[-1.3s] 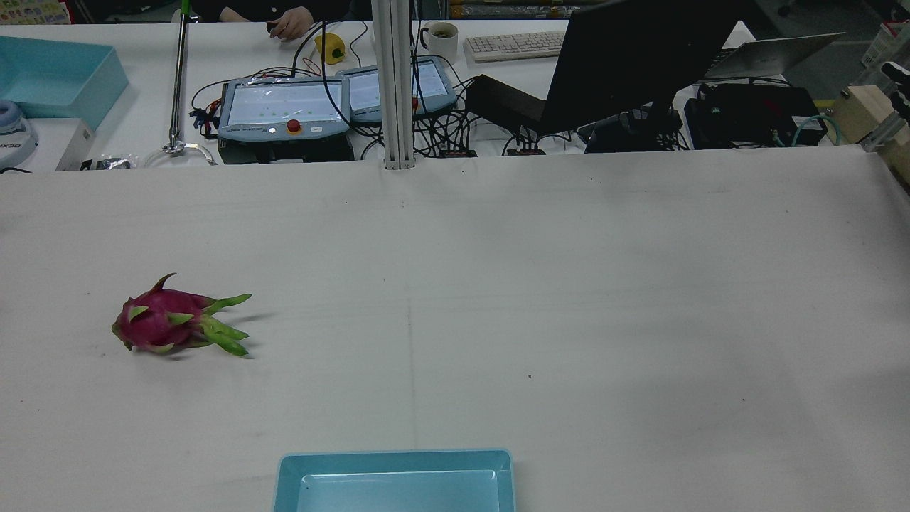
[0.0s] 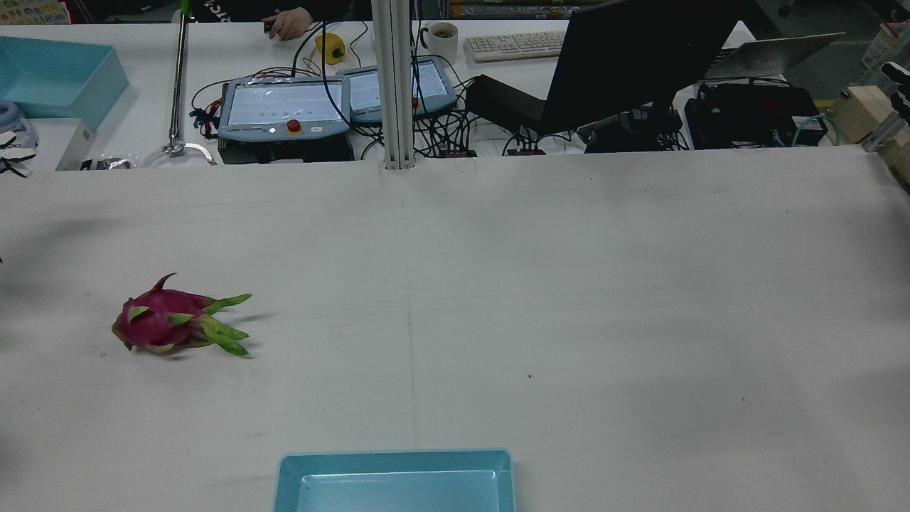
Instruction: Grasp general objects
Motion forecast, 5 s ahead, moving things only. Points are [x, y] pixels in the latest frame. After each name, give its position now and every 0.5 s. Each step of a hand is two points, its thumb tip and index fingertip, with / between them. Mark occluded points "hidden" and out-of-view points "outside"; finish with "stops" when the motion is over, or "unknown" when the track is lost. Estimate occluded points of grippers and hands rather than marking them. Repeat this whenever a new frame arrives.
pink dragon fruit: [171, 320] [171, 320] [171, 320] [171, 320] [171, 320] [171, 320] [172, 322] [174, 328] [175, 335] [184, 332] [194, 300]
five-fingered robot hand: [1, 262]/[37, 154] [67, 268]/[112, 158] [82, 294]/[136, 172] [88, 318]/[147, 190] [97, 334]/[162, 212] [107, 351]/[177, 234] [123, 364]/[191, 257] [144, 373]/[203, 279] [148, 378]/[191, 292] [161, 372]/[193, 296] [172, 340]/[213, 271]

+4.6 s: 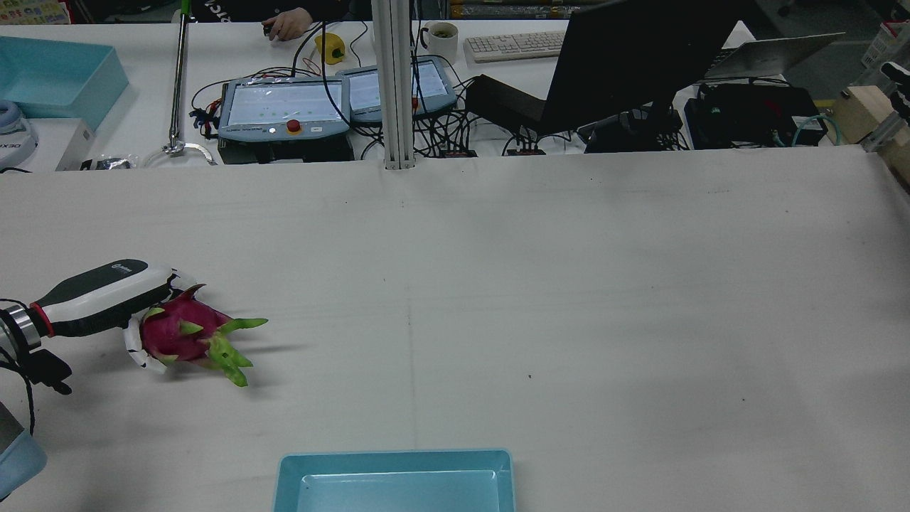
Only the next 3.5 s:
pink dragon fruit: [188, 330] [196, 292] [217, 309] [293, 408] [318, 452] [339, 475] [361, 497] [373, 509]
five-fingered robot hand: [165, 370]/[196, 296] [173, 332]/[217, 265] [190, 354]/[254, 284] [260, 451]/[342, 395] [283, 496]/[369, 440] [293, 504]/[394, 469] [302, 509]/[420, 497] [307, 511]/[434, 511]

